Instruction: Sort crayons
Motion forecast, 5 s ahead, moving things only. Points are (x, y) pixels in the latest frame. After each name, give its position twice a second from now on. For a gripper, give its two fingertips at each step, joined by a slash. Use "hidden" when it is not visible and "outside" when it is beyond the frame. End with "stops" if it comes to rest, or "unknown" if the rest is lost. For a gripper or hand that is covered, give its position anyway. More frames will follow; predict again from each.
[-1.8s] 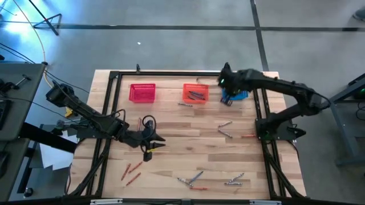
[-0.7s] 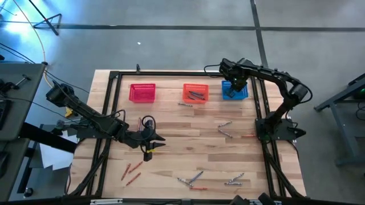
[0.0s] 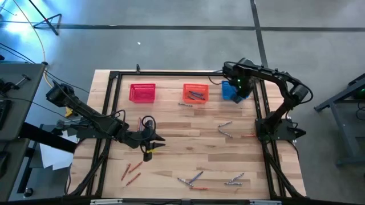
robot's right gripper: (246, 99)/(248, 97) (243, 112)/(245, 110) (249, 136)/(250, 134) (252, 137)/(253, 135) (246, 135)/(247, 133) (246, 133)/(247, 131) (245, 138)/(246, 136) (245, 139)/(246, 137) (247, 140)/(248, 137) (242, 135)/(243, 133) (249, 141)/(250, 139)

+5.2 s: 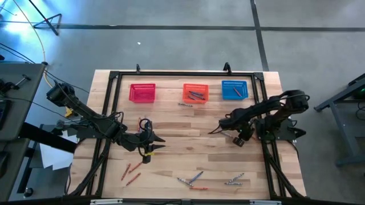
red crayon: (251, 136) (251, 136) hidden hidden (250, 134) hidden hidden hidden hidden hidden (229, 93)
robot's left gripper: (165, 142)/(165, 146) (165, 142)/(165, 146) (165, 142)/(165, 146) (165, 142)/(165, 146) (165, 142)/(165, 146) (165, 142)/(165, 146) (166, 142)/(165, 146) (168, 136)/(169, 140) (173, 122)/(174, 127) (174, 119)/(175, 123) (173, 116)/(174, 120)
robot's right gripper: (248, 140)/(250, 138) (247, 134)/(248, 132) (252, 136)/(254, 135) (251, 138)/(253, 136) (251, 137)/(251, 137) (240, 128)/(240, 128) (230, 95)/(230, 95) (236, 86)/(236, 86) (232, 87)/(232, 87) (233, 90)/(233, 89) (235, 92)/(237, 90)

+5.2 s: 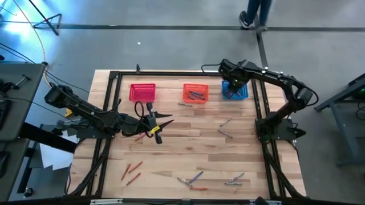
gray crayon: (225, 134) (225, 134) (225, 134) (225, 134) (225, 134) (225, 134) hidden (224, 179) (226, 184) stops
robot's left gripper: (173, 116)/(174, 119) (169, 109)/(171, 113) stops
robot's right gripper: (233, 90)/(235, 87) (217, 118)/(219, 116) (228, 132)/(229, 130) (225, 136)/(226, 133) (225, 135)/(226, 134) (223, 132)/(223, 132) (220, 121)/(220, 121) (228, 127)/(229, 125) (227, 123)/(226, 117) (230, 122)/(229, 117) (230, 123)/(230, 123)

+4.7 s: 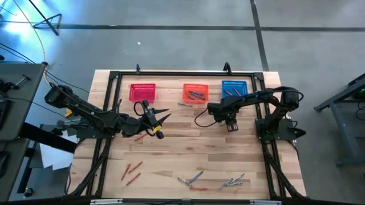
gray-wrapped brown crayon: (226, 122) hidden hidden hidden (198, 106) (195, 110) stops
robot's left gripper: (169, 110)/(171, 113) (169, 110)/(171, 113) (169, 110)/(171, 113) (170, 110)/(172, 114) (179, 114)/(180, 118) (189, 109)/(190, 114) (190, 107)/(192, 113) (191, 106)/(193, 112) (192, 109)/(193, 115) (195, 108)/(196, 114) (197, 111)/(197, 112)
robot's right gripper: (230, 123)/(230, 119) (231, 123)/(231, 123) (228, 121)/(229, 121) (209, 105)/(209, 105) (198, 107)/(198, 107) (195, 111)/(195, 111) (195, 111)/(195, 111) (192, 112)/(192, 112) stops

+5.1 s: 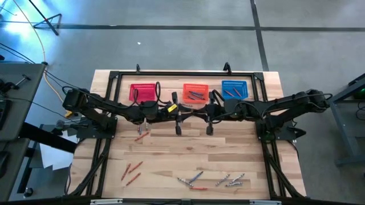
gray-wrapped brown crayon: (192, 111) (192, 111) (192, 111) (192, 106) hidden hidden (141, 91) (141, 92) hidden hidden hidden
robot's left gripper: (197, 111)/(197, 112) (197, 110)/(197, 111) (197, 111)/(197, 111) (194, 104)/(194, 104) (165, 86)/(165, 87) (160, 89)/(160, 89) (143, 82)/(144, 82) (141, 81)/(142, 82) (144, 86)/(146, 87) (158, 95)/(159, 96) (150, 116)/(151, 117)
robot's right gripper: (191, 112)/(191, 112) (192, 112)/(192, 112) (191, 114)/(192, 111) (194, 113)/(195, 108) (204, 114)/(206, 109) (211, 111)/(214, 107) (219, 92)/(222, 89) (220, 91)/(223, 87) (220, 91)/(223, 87) (220, 91)/(223, 87) (218, 100)/(220, 97)

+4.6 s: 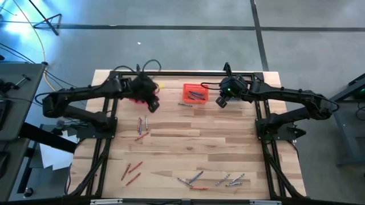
gray crayon: (147, 124) (147, 124) (147, 124) (147, 124) (147, 124) (144, 124) (144, 124) hidden hidden (179, 110) (182, 107)
red crayon: (139, 124) (139, 124) (139, 124) (139, 124) (139, 124) (126, 130) (117, 134) stops
robot's left gripper: (158, 98)/(159, 99) (150, 115)/(151, 116) (149, 120)/(152, 123) (147, 122)/(150, 124) (144, 120)/(148, 122) (142, 123)/(146, 125) (144, 125)/(144, 125) (149, 120)/(149, 120) (169, 115)/(169, 115) (180, 109)/(180, 109) (184, 107)/(184, 107)
robot's right gripper: (220, 91)/(223, 88) (217, 102)/(220, 98) (220, 109)/(222, 105) (220, 109)/(222, 105) (220, 109)/(222, 105) (220, 109)/(222, 105) (220, 109)/(222, 105) (219, 109)/(221, 105) (216, 108)/(218, 104) (197, 107)/(197, 102) (192, 107)/(192, 102)

